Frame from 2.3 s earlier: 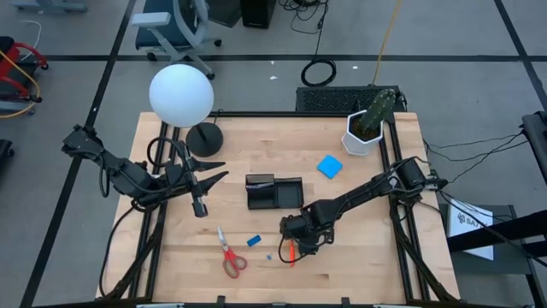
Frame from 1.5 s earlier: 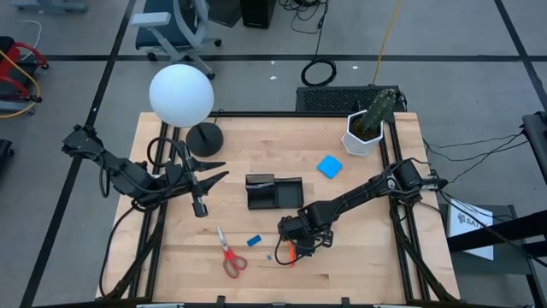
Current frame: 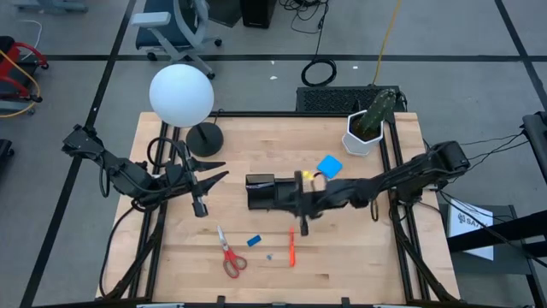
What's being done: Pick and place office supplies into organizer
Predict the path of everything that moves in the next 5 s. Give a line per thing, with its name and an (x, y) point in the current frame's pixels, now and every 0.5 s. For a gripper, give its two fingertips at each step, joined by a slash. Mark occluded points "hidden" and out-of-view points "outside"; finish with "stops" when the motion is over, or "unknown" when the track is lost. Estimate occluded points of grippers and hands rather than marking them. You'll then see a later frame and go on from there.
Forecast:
black pen: (275, 204) (278, 183) (269, 175) (265, 177) (262, 182) stops
robot's right gripper: (272, 204)/(271, 203) (280, 174)/(280, 173) (268, 173)/(269, 172) (266, 174)/(266, 173) (266, 176)/(266, 171) (266, 176)/(267, 170) (274, 191)/(273, 185) (283, 226)/(280, 221) (291, 235)/(286, 232) (293, 236)/(288, 235) (295, 241)/(290, 240)

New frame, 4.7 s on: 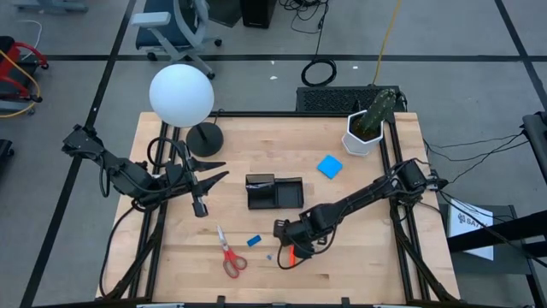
robot's right gripper: (294, 238)/(289, 237) (295, 241)/(290, 240) (289, 240)/(285, 239) (294, 240)/(291, 239) (298, 235)/(294, 234) (295, 236)/(290, 235) (292, 243)/(285, 242) (294, 246)/(287, 246) (295, 247)/(288, 246) (293, 247)/(291, 247) (284, 245)/(283, 245)

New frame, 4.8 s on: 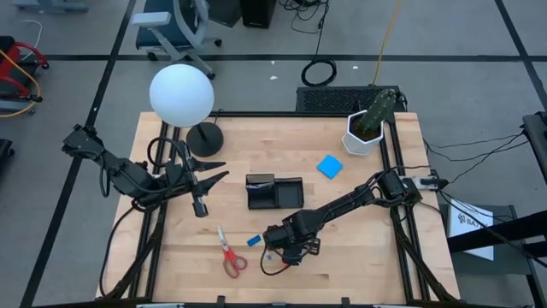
orange pen: (289, 247) (272, 235) (270, 204) (268, 181) (265, 175) (264, 175) (264, 175) (264, 175) (264, 176) (261, 182) (259, 185)
robot's right gripper: (288, 247)/(287, 247) (272, 239)/(271, 238) (260, 200)/(260, 199) (268, 171)/(268, 170) (265, 170)/(265, 169) (265, 170)/(265, 169) (265, 173)/(265, 169) stops

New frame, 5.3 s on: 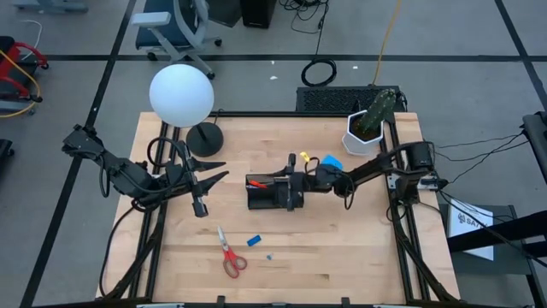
robot's right gripper: (264, 183)/(265, 175) (261, 203)/(260, 195) (272, 224)/(268, 216) (273, 229)/(269, 222) (275, 239)/(271, 232) (274, 253)/(269, 248) (272, 263)/(266, 258) stops

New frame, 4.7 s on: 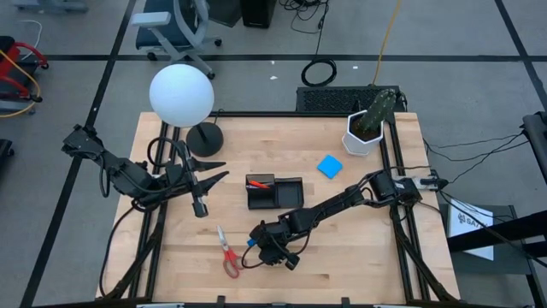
robot's right gripper: (268, 263)/(262, 258) (270, 261)/(264, 256) (268, 258)/(265, 255) (267, 257)/(265, 255) (265, 244)/(264, 242) (261, 224)/(260, 222) (260, 208)/(259, 206) (260, 199)/(260, 197) (261, 199)/(259, 195) (263, 196)/(262, 192) (270, 196)/(269, 191)

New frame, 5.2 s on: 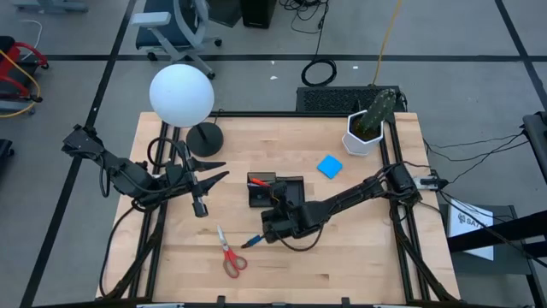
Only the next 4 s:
robot's right gripper: (271, 199)/(270, 194) (300, 187)/(300, 182) (315, 182)/(317, 177) (321, 180)/(322, 176) (322, 174)/(324, 170) (321, 175)/(323, 170) (321, 174)/(325, 165) (326, 169)/(327, 169) (321, 169)/(321, 169)

